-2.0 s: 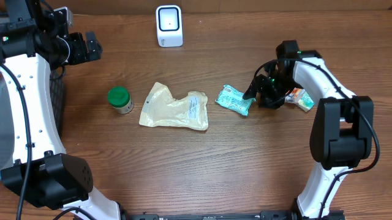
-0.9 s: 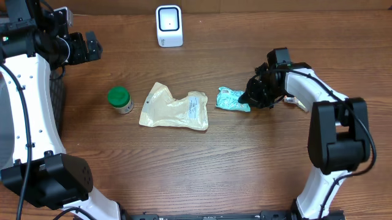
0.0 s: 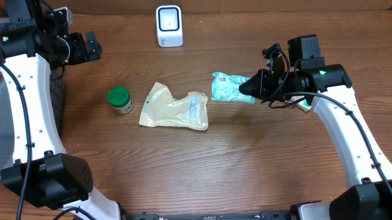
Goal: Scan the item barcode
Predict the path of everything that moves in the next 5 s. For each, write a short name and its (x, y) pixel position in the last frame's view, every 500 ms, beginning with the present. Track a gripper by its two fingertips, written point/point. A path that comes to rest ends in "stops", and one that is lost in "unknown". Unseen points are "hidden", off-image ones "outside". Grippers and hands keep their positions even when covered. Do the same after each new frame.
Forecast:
teal wipes packet: (233, 88) (219, 51) (189, 2) hidden (179, 6) (182, 6) (187, 6) (251, 34) (269, 70) (285, 85) (281, 85)
robot's right gripper: (243, 90)/(243, 90) (230, 49)/(230, 49) outside outside (182, 5)/(182, 5) (183, 5)/(183, 5) (189, 10)/(189, 10) (264, 36)/(265, 36) (279, 73)/(279, 73) (294, 85)/(298, 87) (288, 90)/(301, 95)

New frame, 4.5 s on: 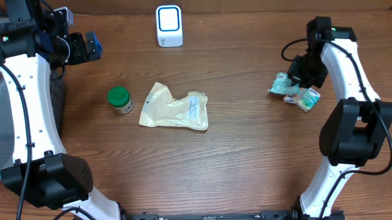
teal wipes packet: (285, 85) (281, 85) (277, 86) (276, 86) (276, 86) (276, 86) hidden (276, 86) (276, 86) hidden (276, 86)
beige and brown snack pouch: (174, 109) (174, 109) (174, 109) (174, 109) (174, 109) (174, 109) (174, 109) (174, 108) (175, 103) (187, 92) (211, 78)
robot's right gripper: (294, 85)/(298, 87) (288, 90)/(301, 95) (241, 79)/(253, 82) (195, 87)/(214, 78) (198, 88)/(216, 77) (198, 90)/(217, 78) (191, 90)/(208, 76) (188, 110)/(201, 98) (190, 104)/(192, 103) (208, 86)/(208, 86) (229, 87)/(229, 87)

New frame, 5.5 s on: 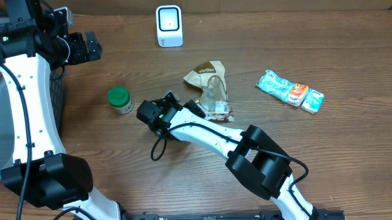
beige and brown snack pouch: (211, 91) (208, 95) (205, 97) (197, 100) (197, 101) (198, 100) (200, 99) (205, 99) (209, 99) (207, 92) (204, 86)
robot's right gripper: (189, 122)/(202, 110) (210, 75)/(217, 74) (202, 100)/(208, 99) (198, 104)/(210, 102) (198, 85)/(203, 84) (189, 91)/(195, 92) (183, 99)/(195, 101) (184, 90)/(203, 89) (176, 117)/(190, 116) (222, 105)/(236, 101) (223, 70)/(237, 70)

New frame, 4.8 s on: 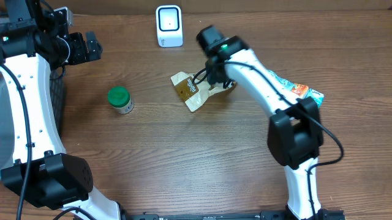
beige and brown snack pouch: (204, 86) (204, 86) (202, 87) (204, 91) (206, 96) (206, 97) (204, 95) (202, 91) stops
robot's right gripper: (218, 78)/(232, 76) (215, 65)/(229, 69) (198, 77)/(211, 81) (192, 100)/(210, 93) (196, 98)/(217, 88) (218, 101)/(236, 98) (227, 111)/(236, 110) (219, 77)/(223, 75) (214, 66)/(224, 61) (196, 78)/(206, 77) (224, 80)/(241, 84)

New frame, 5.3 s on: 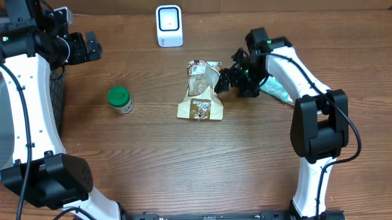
beige and brown snack pouch: (202, 91) (202, 91) (202, 88) (203, 86) (202, 85) (199, 80) (197, 55) (195, 25) (191, 8) (188, 8) (187, 13)
robot's right gripper: (217, 92)/(236, 96) (203, 97)/(220, 102) (206, 99)/(212, 101) (208, 99)/(208, 99) (210, 94)/(210, 94) (209, 97)/(209, 97) (213, 95)/(213, 95) (210, 33)/(210, 33) (192, 13)/(192, 13) (200, 27)/(200, 27) (202, 28)/(202, 28)

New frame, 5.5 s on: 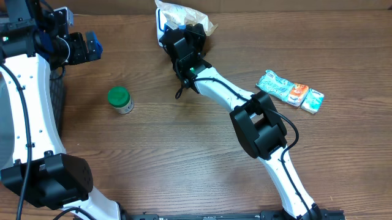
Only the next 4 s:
beige and brown snack pouch: (186, 18) (194, 19) (221, 34) (266, 61) (281, 88) (283, 100) (282, 107) stops
robot's right gripper: (202, 27)/(202, 27) (208, 23)/(208, 23) (232, 55)/(232, 55) (269, 77)/(269, 77) (288, 93)/(290, 94) (282, 94)/(302, 102) (249, 70)/(277, 73) (223, 78)/(249, 78) (223, 80)/(250, 81)

